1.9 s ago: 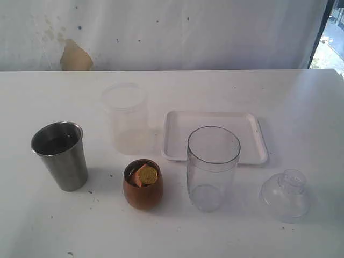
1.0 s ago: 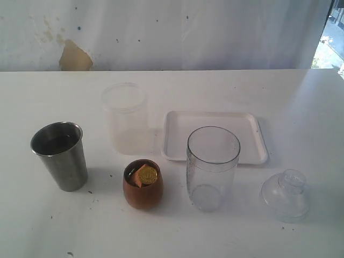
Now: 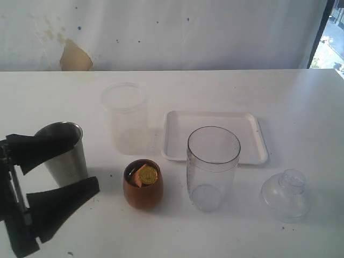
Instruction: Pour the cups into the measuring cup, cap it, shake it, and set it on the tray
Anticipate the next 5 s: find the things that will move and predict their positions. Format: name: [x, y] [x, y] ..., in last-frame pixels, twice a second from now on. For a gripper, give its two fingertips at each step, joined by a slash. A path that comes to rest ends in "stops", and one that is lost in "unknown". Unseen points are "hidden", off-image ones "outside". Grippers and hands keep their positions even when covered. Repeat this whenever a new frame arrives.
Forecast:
gold coin: [148, 175] [148, 175] [148, 175] [148, 175] [148, 175] [148, 175] [148, 174] [149, 172] [148, 171] [148, 169] [147, 168]
robot's left gripper: [77, 142]/[103, 182] [91, 139]/[123, 178] [121, 163]/[148, 207] [121, 164]/[148, 205] [122, 157]/[150, 197] [131, 157]/[156, 196] [133, 154]/[156, 194] [136, 152]/[159, 190] [138, 153]/[159, 195] [143, 153]/[162, 194] [144, 153]/[164, 193]

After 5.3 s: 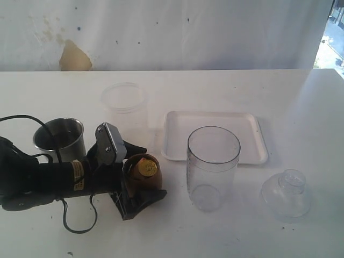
brown wooden cup: [142, 178] [144, 178] [146, 177] [147, 176] [147, 176] [146, 175] [144, 169] [147, 159] [139, 126] [141, 74] [172, 67]
gold coin: [147, 168] [149, 167] [150, 166] [152, 166] [152, 166] [151, 164] [149, 158] [151, 147] [143, 114] [145, 60] [179, 57]
brown and gold pieces: [140, 171] [142, 170] [143, 169] [144, 169] [144, 169] [144, 168] [142, 162] [143, 151] [135, 117] [137, 65] [171, 60]
robot's left gripper: [145, 154]/[164, 193] [146, 157]/[165, 195] [146, 157]/[165, 195] [151, 149]/[173, 183] [149, 153]/[170, 188] [150, 155]/[168, 185] [151, 156]/[167, 183] [157, 145]/[173, 171] [153, 118]/[171, 145] [150, 67]/[173, 92] [175, 60]/[197, 84]

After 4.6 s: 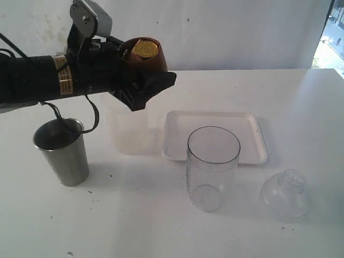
brown wooden cup: [142, 62] [179, 68] [193, 78] [202, 83] [210, 88] [212, 97] [215, 99] [215, 98] [214, 94] [214, 94] [213, 97]
gold coin: [146, 49] [187, 59] [201, 74] [209, 83] [217, 91] [218, 107] [220, 118] [216, 149] [208, 192] [206, 200] [205, 199]
brown and gold pieces: [138, 53] [179, 62] [193, 75] [202, 82] [211, 89] [215, 99] [218, 104] [219, 104] [218, 100] [220, 103] [219, 106]
robot's left gripper: [153, 59]/[176, 83] [184, 62]/[205, 88] [198, 72]/[214, 102] [213, 73]/[222, 111] [222, 72]/[225, 113] [225, 82]/[220, 123] [231, 86]/[217, 124] [237, 70]/[225, 113] [236, 79]/[219, 119] [239, 84]/[215, 117] [239, 88]/[213, 117]

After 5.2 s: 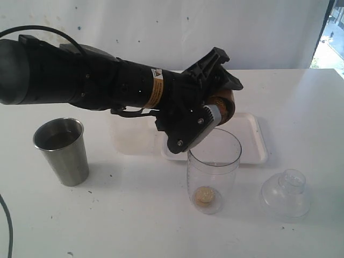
brown wooden cup: [213, 98] [213, 98] [214, 97] [215, 98] [213, 98] [215, 98] [219, 95] [210, 68] [200, 40] [171, 22] [64, 26]
brown and gold pieces: [218, 107] [218, 108] [219, 109] [212, 171] [209, 196] [207, 193] stops
robot's left gripper: [239, 90]/[211, 117] [240, 91]/[210, 116] [242, 94]/[210, 114] [243, 95]/[210, 115] [245, 99]/[210, 115] [244, 99]/[208, 111] [251, 91]/[217, 115] [265, 87]/[243, 129] [254, 78]/[233, 119] [184, 17]/[211, 60] outside/[98, 25]

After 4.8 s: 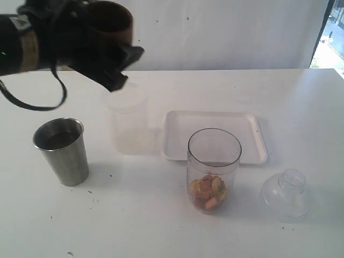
brown wooden cup: [106, 33] [1, 15] [21, 79] [35, 93] [48, 107] [54, 114] stops
robot's left gripper: [114, 23]/[148, 57] outside [20, 73]/[47, 78] [47, 101]/[67, 109] [56, 108]/[75, 118] [51, 105]/[77, 119] [44, 89]/[72, 101] [37, 47]/[65, 61] [23, 72]/[38, 97] [34, 114]/[46, 144] [34, 113]/[51, 144]

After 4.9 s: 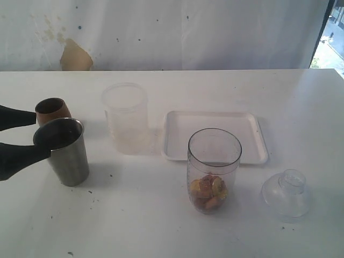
robot's left gripper: [36, 118]/[52, 150] [34, 115]/[51, 147] [32, 112]/[51, 141] [31, 121]/[50, 152] [29, 142]/[47, 174] [41, 140]/[60, 169] [53, 143]/[71, 172] [57, 137]/[75, 167] [67, 133]/[86, 163] [72, 132]/[91, 162] [73, 131]/[93, 160]

